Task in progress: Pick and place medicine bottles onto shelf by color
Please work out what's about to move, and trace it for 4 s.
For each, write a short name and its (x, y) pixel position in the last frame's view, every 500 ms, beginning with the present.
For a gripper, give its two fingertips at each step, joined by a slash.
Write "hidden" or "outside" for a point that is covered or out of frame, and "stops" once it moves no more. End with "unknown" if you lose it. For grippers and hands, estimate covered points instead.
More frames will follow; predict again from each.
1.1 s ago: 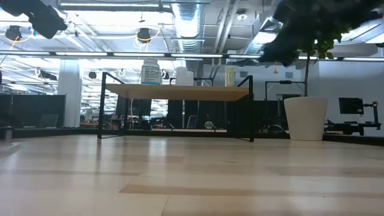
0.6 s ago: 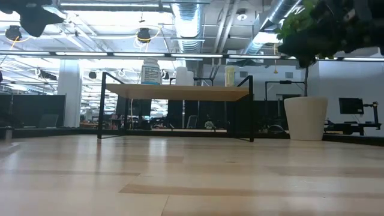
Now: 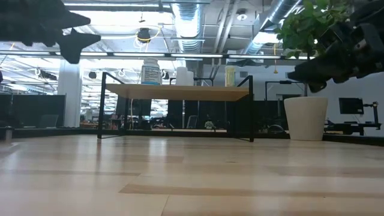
robot's left gripper: (99, 39)/(90, 24) (105, 50)/(96, 39) (106, 61)/(100, 49) stops
robot's right gripper: (294, 69)/(288, 76) (299, 86)/(293, 92) (307, 63)/(297, 70) (311, 50)/(301, 57) (305, 62)/(298, 69) stops

